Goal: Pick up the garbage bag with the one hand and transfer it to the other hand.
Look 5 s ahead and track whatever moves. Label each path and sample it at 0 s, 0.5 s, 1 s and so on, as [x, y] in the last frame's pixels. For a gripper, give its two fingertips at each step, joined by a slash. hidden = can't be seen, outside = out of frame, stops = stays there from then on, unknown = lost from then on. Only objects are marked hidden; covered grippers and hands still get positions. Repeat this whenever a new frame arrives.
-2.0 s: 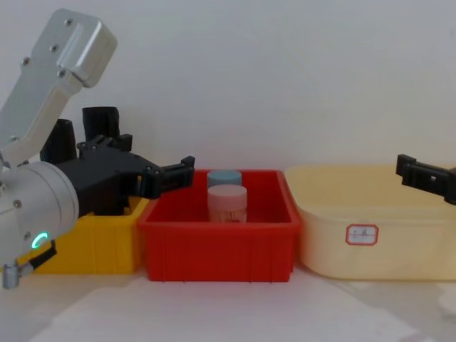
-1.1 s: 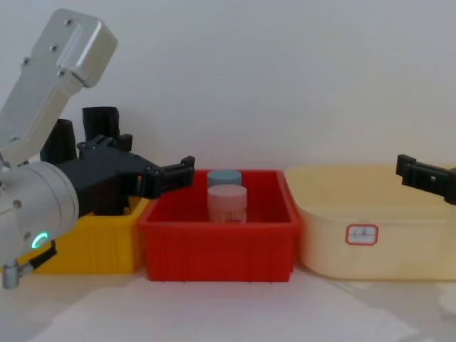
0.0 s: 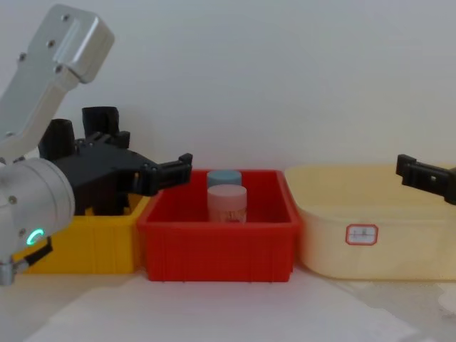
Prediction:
black garbage bag roll: [61, 182] [61, 182] [61, 182] [61, 182] [61, 182] [61, 182] [59, 181] [53, 179] [69, 136] [111, 53] [175, 24]
robot's left gripper: [128, 136]/[187, 160] [78, 127]/[138, 150] [41, 132]/[99, 153] [26, 133]/[83, 152] [18, 133]/[75, 152] [26, 129]/[80, 148] [36, 128]/[76, 142] [42, 129]/[71, 139] [59, 89]/[83, 98] outside/[118, 3] outside
robot's right gripper: [400, 163]/outside [400, 163]/outside [400, 163]/outside [400, 163]/outside [400, 163]/outside [400, 163]/outside [400, 163]/outside [400, 163]/outside [397, 137]/outside [392, 96]/[443, 91] [367, 83]/[411, 76]

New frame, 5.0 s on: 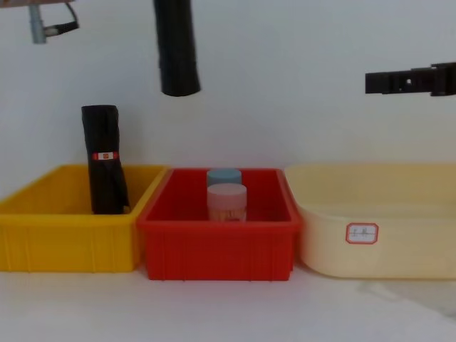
black garbage bag roll: [175, 24] [239, 42] [275, 52] [293, 56] [302, 58] [309, 60] [316, 61] [324, 62] [333, 62] [355, 66] [390, 106]
robot's left gripper: outside outside outside outside outside outside outside outside outside outside [225, 5]/[281, 1]
robot's right gripper: [367, 83]/[411, 76] [341, 76]/[385, 62] [306, 79]/[350, 61] [277, 87]/[320, 70] [283, 89]/[326, 74] [284, 86]/[327, 73] [284, 85]/[318, 75] [288, 84]/[312, 77] [292, 81]/[316, 76] [321, 87]/[345, 83] [368, 114]/[392, 110]

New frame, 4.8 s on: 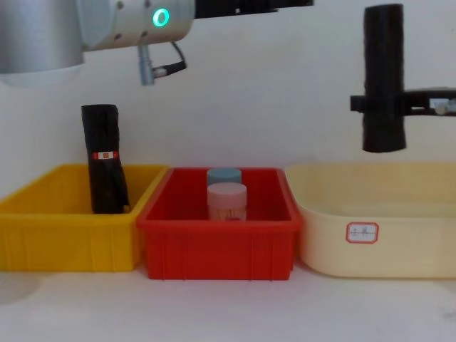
black garbage bag roll: [384, 78] [399, 147] [409, 188] stops
robot's left gripper: outside [199, 13]/[253, 9] [182, 18]/[236, 14] [177, 19]/[231, 16] [175, 19]/[229, 16] [175, 19]/[228, 16] [154, 19]/[209, 18] [129, 22]/[186, 23] [122, 22]/[178, 24] stops
robot's right gripper: [351, 101]/[376, 97] [377, 128]/[410, 121] [381, 138]/[424, 128] [381, 135]/[425, 125] [338, 89]/[380, 76] [263, 72]/[303, 57] [208, 128]/[246, 115] [178, 174]/[215, 162] [172, 177]/[210, 164] [173, 171]/[211, 157] [180, 189]/[216, 168]

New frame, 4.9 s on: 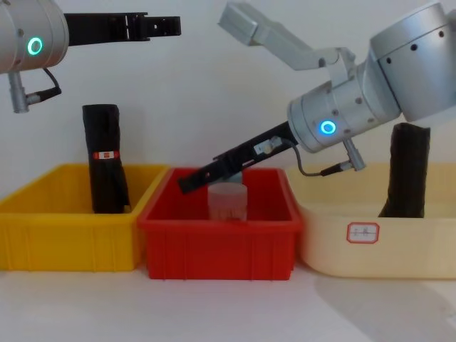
toothpick jar with pink lid: [227, 219] [227, 219] [227, 219] [228, 218] [228, 218] [228, 217] [235, 179] [275, 120] [315, 189] [346, 222] [352, 225]
robot's right gripper: [179, 185]/[215, 166] [186, 196]/[220, 172] [192, 198]/[226, 173] [200, 205]/[232, 181] [202, 210]/[233, 187] [207, 208]/[229, 192] [212, 175]/[235, 160] [252, 100]/[278, 88] [299, 110]/[328, 99] [312, 134]/[350, 119] [308, 116]/[347, 104]

